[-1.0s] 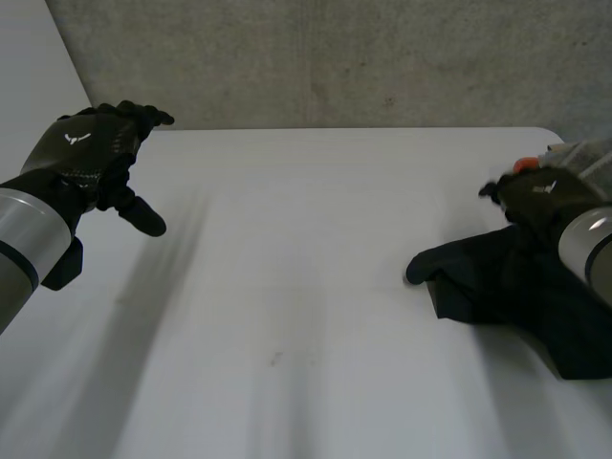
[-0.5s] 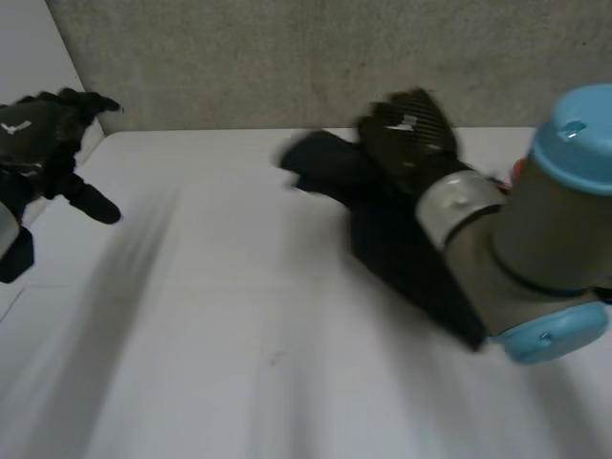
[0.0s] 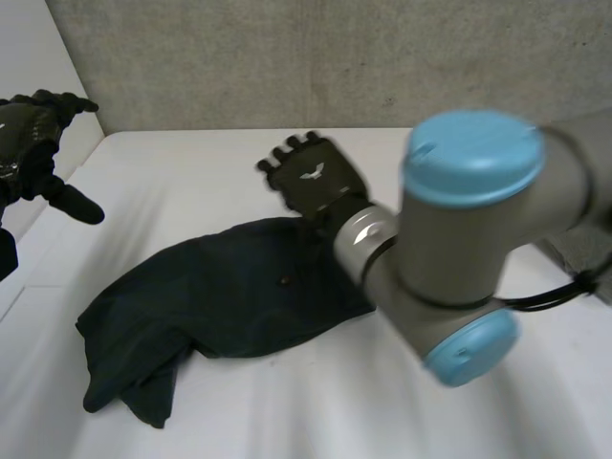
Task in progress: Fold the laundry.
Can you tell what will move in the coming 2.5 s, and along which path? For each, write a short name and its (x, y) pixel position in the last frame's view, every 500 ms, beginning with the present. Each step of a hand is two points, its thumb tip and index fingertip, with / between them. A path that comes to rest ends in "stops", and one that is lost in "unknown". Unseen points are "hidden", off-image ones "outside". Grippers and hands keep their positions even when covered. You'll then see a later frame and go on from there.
dark green garment: (218, 305) (218, 305) (242, 304) (357, 300) (329, 318) (327, 321)
left black robot hand: (98, 216)/(96, 107) (98, 305)/(145, 249) (123, 313)/(143, 217) (138, 294)/(157, 194) (188, 269)/(212, 162) (258, 241)/(290, 128)
right black robot hand: (308, 255)/(261, 165) (369, 331)/(335, 253) (374, 275)/(362, 255) (436, 257)/(424, 236) (330, 307)/(305, 258) (404, 249)/(366, 156)

